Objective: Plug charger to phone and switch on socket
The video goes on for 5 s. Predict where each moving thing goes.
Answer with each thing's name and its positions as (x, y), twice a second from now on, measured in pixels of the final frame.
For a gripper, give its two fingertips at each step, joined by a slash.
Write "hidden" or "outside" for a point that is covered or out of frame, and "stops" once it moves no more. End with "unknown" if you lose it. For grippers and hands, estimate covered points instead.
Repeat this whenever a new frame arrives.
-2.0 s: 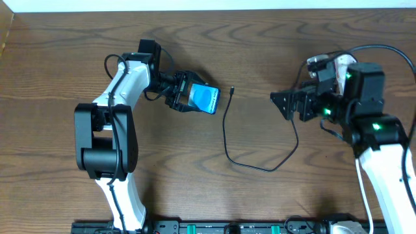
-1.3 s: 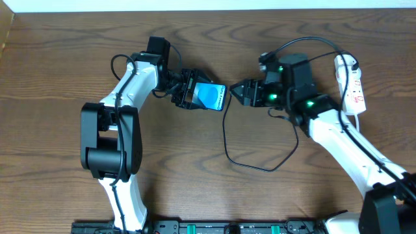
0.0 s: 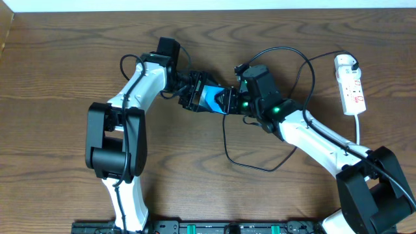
blue Galaxy smartphone: (215, 99) (221, 92) (227, 84) (233, 77) (232, 65) (230, 57) (227, 57) (226, 56) (227, 52) (220, 50) (198, 48)
robot's left gripper: (214, 105)/(220, 84) (215, 105)/(221, 84) (215, 102)/(220, 84) (219, 90)/(224, 73) (222, 71)/(226, 54) (223, 63)/(225, 47) (222, 59)/(223, 47) (223, 48)/(224, 38) (224, 46)/(224, 40) (224, 44)/(225, 43) (209, 44)/(209, 43)
robot's right gripper: (214, 98)/(223, 100) (218, 98)/(221, 99) (220, 98)/(220, 98) (240, 72)/(240, 72) (241, 60)/(241, 60) (235, 58)/(235, 58) (233, 57)/(233, 57) (235, 55)/(235, 55) (235, 53)/(235, 53) (235, 50)/(234, 54) (237, 54)/(245, 81)

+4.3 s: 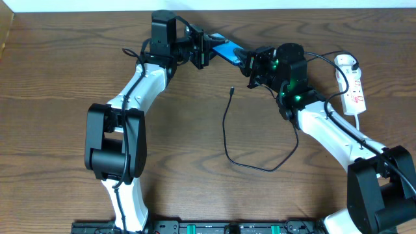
blue Galaxy smartphone: (228, 50) (207, 49) (185, 47) (166, 49) stops
robot's left gripper: (224, 44)/(224, 43) (222, 44)/(222, 43) (179, 45)/(179, 44) (161, 46)/(161, 45) stops
robot's right gripper: (235, 51)/(235, 51) (235, 43)/(233, 69) (241, 84)/(258, 98) (238, 91)/(254, 95) (224, 90)/(234, 92) (224, 99)/(232, 100) (223, 97)/(229, 98) (221, 99)/(226, 100) (225, 99)/(225, 99) (228, 101)/(228, 101) (223, 105)/(223, 105)

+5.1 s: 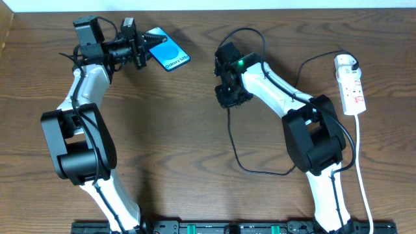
blue Galaxy smartphone: (166, 49) (166, 49) (170, 50) (180, 52) (191, 51) (193, 46) (192, 41) stops
black charger cable: (293, 118) (293, 118) (293, 117) (291, 115) (289, 113) (287, 112) stops
robot's left gripper: (161, 46)/(161, 45) (161, 46)/(161, 45) (162, 48)/(162, 47) (177, 50)/(177, 49) (187, 49)/(187, 49) (191, 43)/(191, 43) stops
robot's right gripper: (222, 106)/(224, 105) (221, 107)/(224, 106) (221, 95)/(221, 95) (217, 92)/(217, 92) (213, 89)/(213, 89) (207, 88)/(207, 88) (206, 80)/(206, 80) stops

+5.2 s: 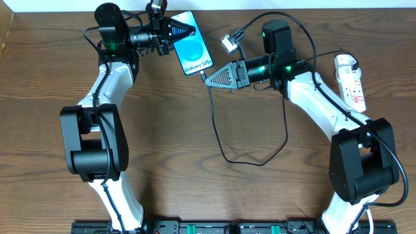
robot's left gripper: (189, 44)/(189, 44) (189, 45)/(189, 44) (191, 45)/(191, 45) (191, 45)/(191, 45) (192, 45)/(192, 45) (192, 43)/(192, 43) (192, 42)/(192, 42) (192, 40)/(192, 39) (193, 39)/(193, 39) (201, 47)/(201, 47) (192, 42)/(192, 41)
robot's right gripper: (207, 81)/(207, 81) (207, 85)/(207, 85) (207, 85)/(207, 85) (207, 84)/(207, 84) (207, 83)/(207, 83) (207, 79)/(207, 79) (207, 77)/(207, 77) (206, 73)/(206, 73) (203, 70)/(203, 70) (212, 63)/(213, 65) (208, 76)/(209, 78)

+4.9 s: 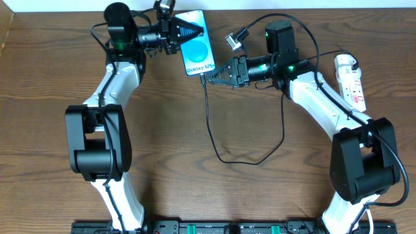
blue Galaxy smartphone: (195, 43) (189, 40) (187, 39) (186, 39) (186, 39) (186, 41) (188, 50) (193, 67) (198, 85) (202, 105) (202, 113)
black charger cable: (282, 110) (281, 109) (281, 109) (281, 109) (281, 109) (280, 109) (282, 112) (285, 116) (289, 120) (293, 126) (294, 128)
robot's left gripper: (197, 44)/(197, 44) (189, 40)/(189, 40) (189, 40)/(189, 40) (188, 40)/(188, 40) (189, 40)/(188, 40) (192, 45)/(192, 45) (191, 54)/(191, 54) (194, 75)/(194, 75) (199, 82)/(199, 82) (201, 97)/(202, 96) (207, 104)/(208, 104)
robot's right gripper: (208, 76)/(210, 78) (199, 83)/(200, 84) (196, 84)/(196, 84) (194, 83)/(194, 83) (195, 80)/(195, 80) (198, 76)/(199, 78) (227, 58)/(228, 62) (236, 79)/(244, 83) (247, 89)/(258, 92) (249, 87)/(260, 90) (250, 89)/(261, 92)

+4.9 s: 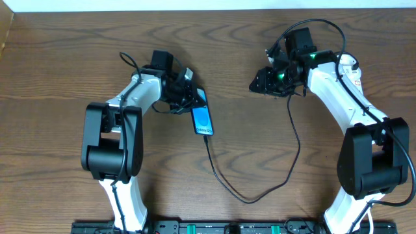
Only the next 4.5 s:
blue Galaxy smartphone: (202, 112) (205, 116) (206, 119) (205, 121) (207, 121) (208, 121) (205, 120) (202, 120) (196, 120) (192, 120)
robot's left gripper: (205, 103)/(205, 102) (212, 107)/(212, 107) (211, 108)/(213, 107) (208, 112)/(215, 109) (206, 113)/(216, 109) (198, 113)/(210, 109) (195, 113)/(208, 109) (191, 112)/(209, 108) (184, 113)/(205, 108) (176, 108)/(198, 104)

